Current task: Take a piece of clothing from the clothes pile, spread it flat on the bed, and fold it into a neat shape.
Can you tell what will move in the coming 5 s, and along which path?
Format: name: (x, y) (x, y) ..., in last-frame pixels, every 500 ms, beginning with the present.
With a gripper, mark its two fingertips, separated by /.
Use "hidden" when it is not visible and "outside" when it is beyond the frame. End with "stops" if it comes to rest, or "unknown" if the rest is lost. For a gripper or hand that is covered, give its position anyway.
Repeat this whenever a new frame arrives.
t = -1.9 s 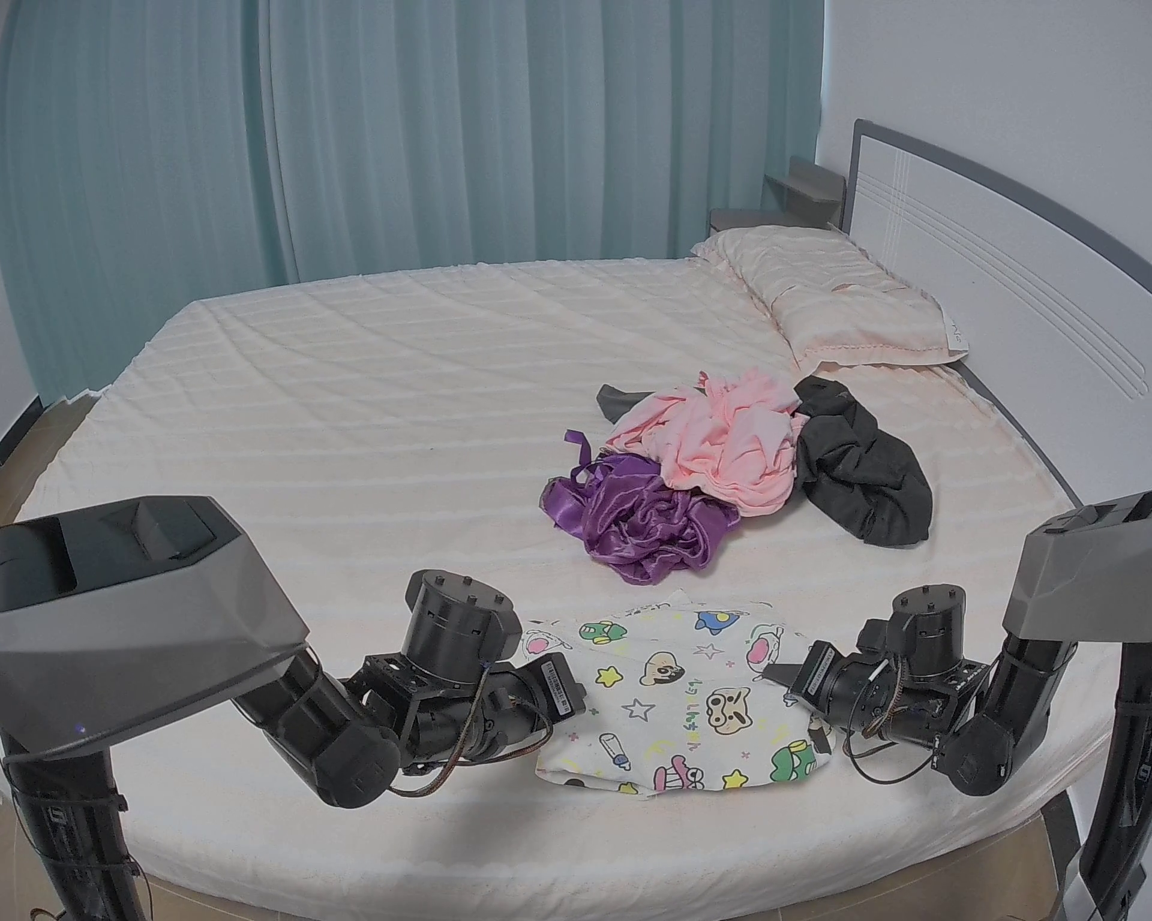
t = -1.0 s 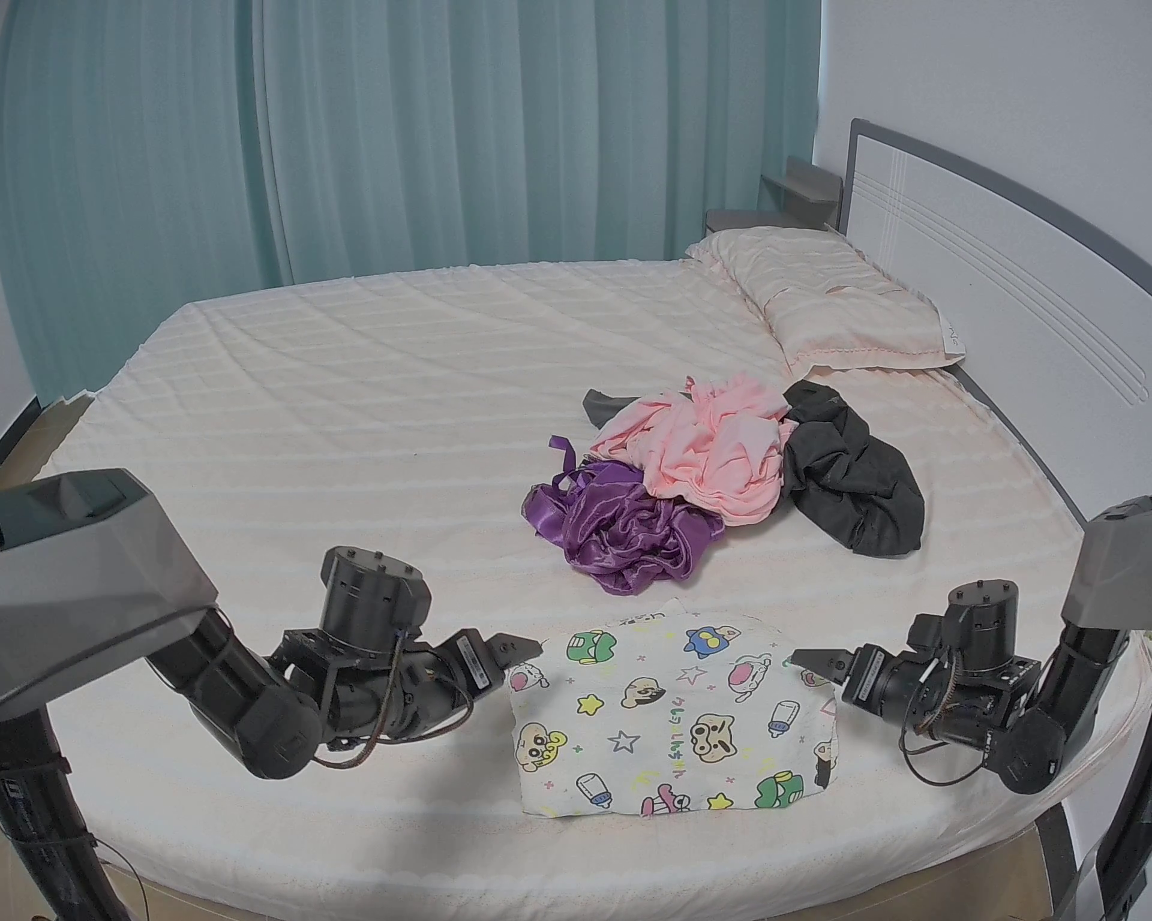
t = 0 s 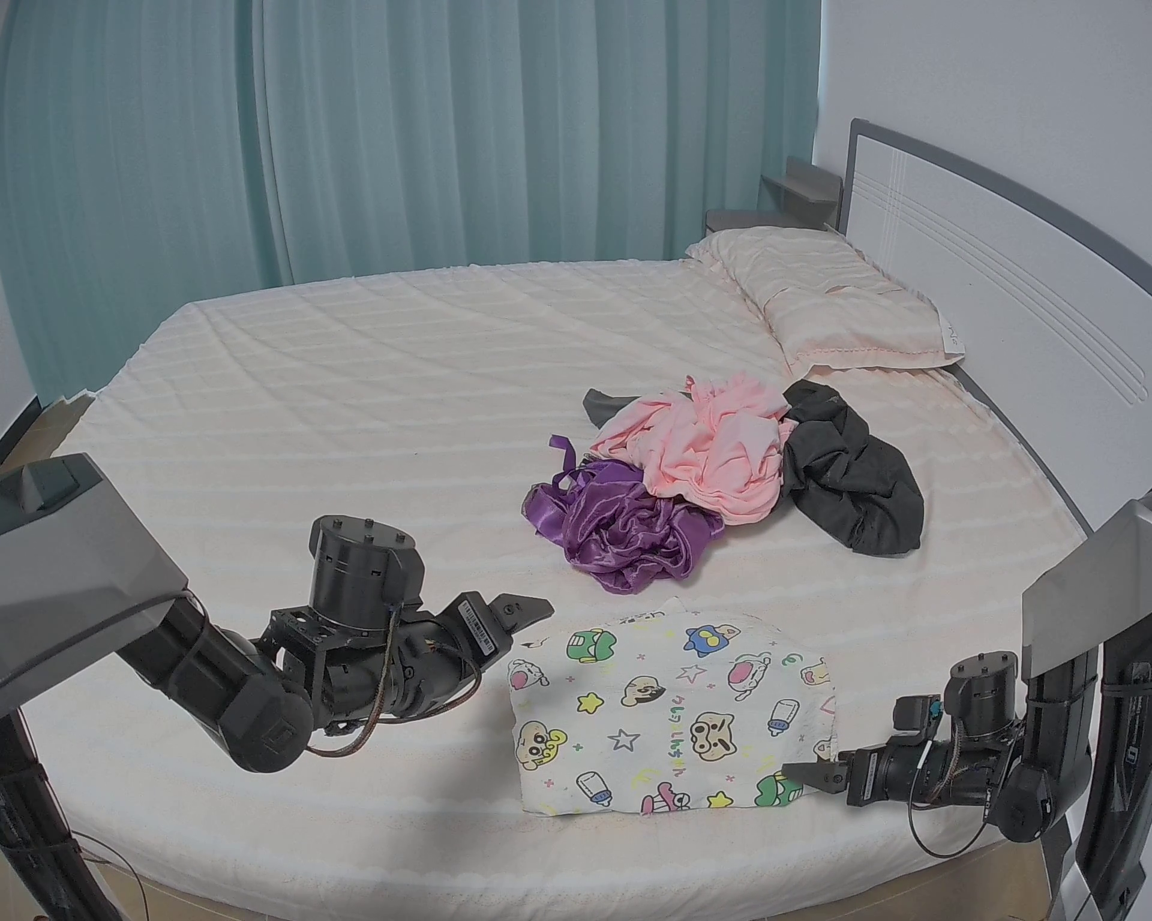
robot's left gripper: (479, 666)/(547, 610) (482, 668)/(550, 613) (501, 673)/(571, 619) (544, 692)/(615, 642) (547, 716)/(620, 671) (544, 729)/(620, 688) (540, 718)/(617, 672) (547, 735)/(626, 692) (552, 750)/(632, 710) (540, 728)/(618, 684) (424, 590)/(502, 537)
robot's right gripper: (787, 765)/(842, 755) (814, 771)/(820, 770) (822, 792)/(825, 791) (825, 791)/(829, 790) (807, 775)/(864, 761) (817, 654)/(864, 672) (776, 605)/(824, 641) (774, 626)/(778, 630) (778, 602)/(781, 605) (781, 577)/(827, 620) (862, 537)/(909, 578)

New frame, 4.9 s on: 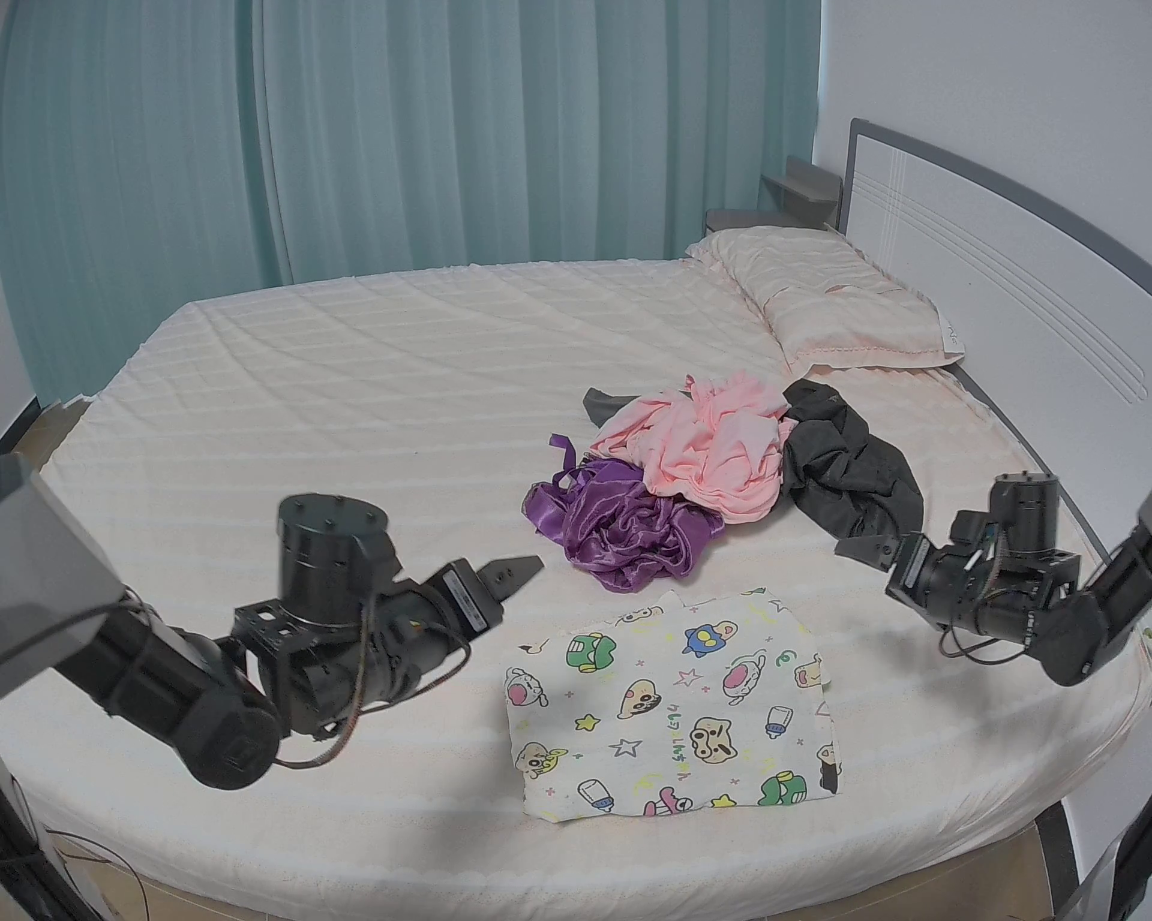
robot's left gripper: (461, 620)/(537, 568) (231, 512)/(315, 457) (14, 550)/(81, 501) outside outside outside/(12, 712) (48, 762)/(127, 800) (41, 766)/(113, 792) stops
robot's right gripper: (839, 548)/(887, 590) (981, 534)/(1023, 553) (1065, 687)/(1104, 660) (1069, 780)/(1126, 718) (1070, 790)/(1140, 723) (1073, 788)/(1144, 723) (1068, 793)/(1139, 727) (1074, 789)/(1136, 729) (1076, 787)/(1134, 731) (1081, 783)/(1128, 738) (1060, 807)/(1120, 742)

